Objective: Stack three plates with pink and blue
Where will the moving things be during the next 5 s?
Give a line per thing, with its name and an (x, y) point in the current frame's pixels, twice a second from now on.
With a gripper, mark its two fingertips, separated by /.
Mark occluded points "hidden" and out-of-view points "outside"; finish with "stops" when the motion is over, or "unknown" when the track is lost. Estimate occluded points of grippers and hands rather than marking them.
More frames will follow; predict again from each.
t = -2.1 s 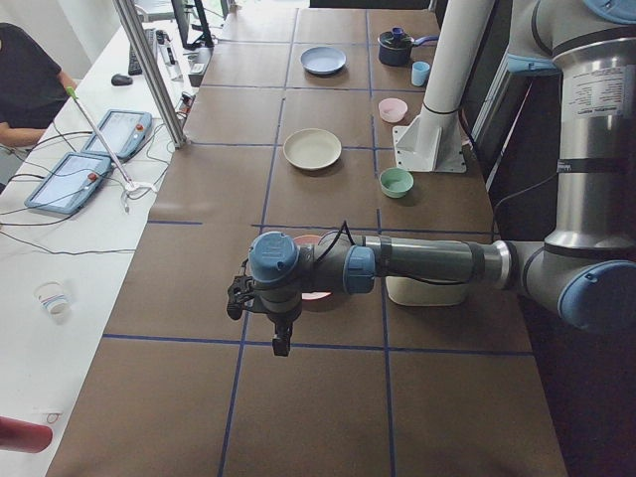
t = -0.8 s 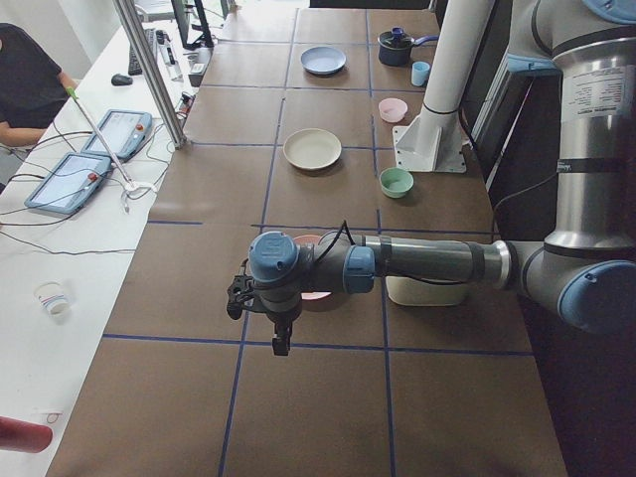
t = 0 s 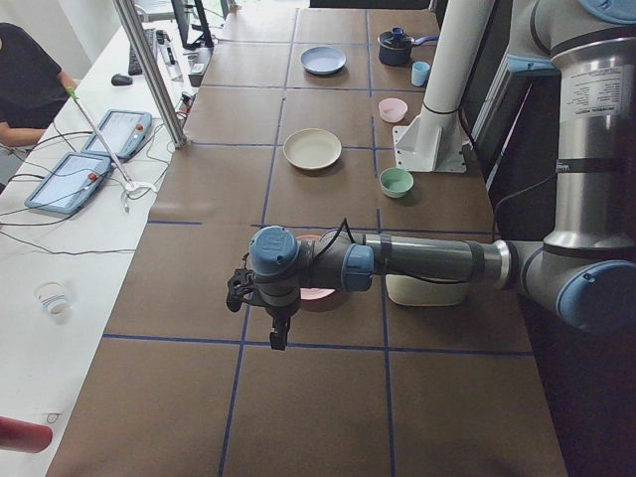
pink plate: (311, 267) (311, 267) (311, 267) (311, 267) (311, 268) (310, 269) (307, 260) (303, 247) (298, 228) (289, 187) (290, 164)
robot's left gripper: (284, 343)/(290, 307) (284, 321)/(289, 289) (302, 308)/(304, 278) (309, 315)/(309, 287) (314, 315)/(314, 287) (316, 311)/(316, 293) (318, 302)/(318, 299) (318, 294)/(318, 292) (298, 263)/(298, 261) (285, 210)/(285, 208) (305, 175)/(305, 173)

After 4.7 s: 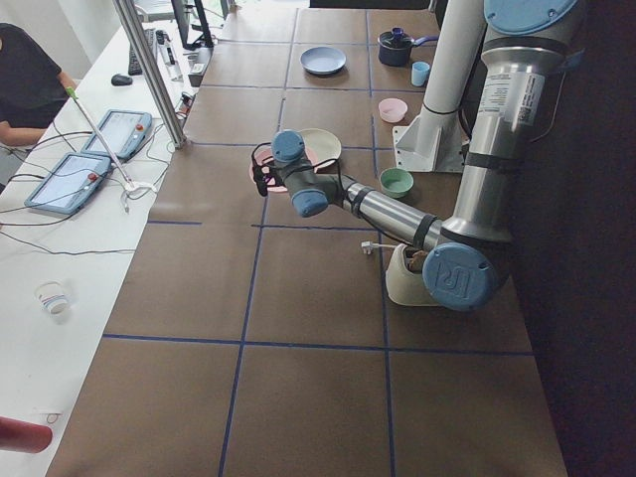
pink plate: (284, 168) (295, 160) (306, 152) (312, 148) stops
blue plate: (323, 60) (323, 60) (323, 60) (323, 60) (323, 60) (323, 60) (323, 60) (323, 60) (320, 62) (312, 59) (309, 76)
robot's left gripper: (294, 192)/(294, 191) (313, 161)/(313, 160) (326, 157)/(326, 156) (330, 157)/(326, 150) (331, 153)/(322, 133) (330, 147)/(320, 127) (329, 146)/(319, 126) (330, 148)/(320, 127) (328, 153)/(319, 132) (318, 178)/(316, 157) (300, 213)/(303, 190)
robot's right gripper: (313, 2)/outside (312, 4)/outside (312, 5)/outside (312, 10)/(315, 4) (314, 29)/(317, 23) (318, 44)/(320, 38) (322, 50)/(323, 44) (322, 51)/(323, 48) (321, 50)/(322, 49) (315, 47)/(315, 47) (300, 50)/(300, 49)

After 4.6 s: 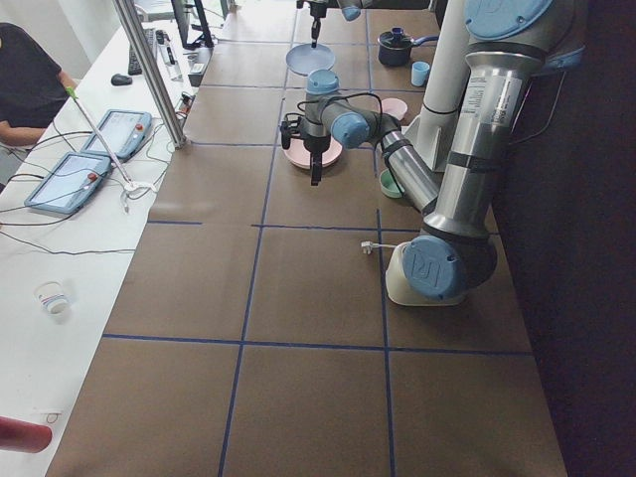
blue plate: (310, 59) (309, 80) (307, 101) (306, 122) (308, 130) (311, 137) (313, 144) stops
robot's left gripper: (315, 184)/(314, 163) (296, 220)/(300, 197) (277, 255)/(285, 229) (268, 275)/(278, 248) (267, 277)/(276, 250) (266, 279)/(276, 251) (264, 295)/(274, 265) (264, 326)/(274, 292) (280, 345)/(287, 309) stops
robot's right gripper: (313, 47)/(313, 47) (298, 52)/(298, 52) (298, 78)/(299, 78) (312, 106)/(312, 106) (318, 116)/(318, 115) (313, 114)/(316, 111) (295, 80)/(301, 74) (294, 45)/(294, 37) (301, 24)/(299, 16) (311, 8)/(308, 1) (322, 5)/outside

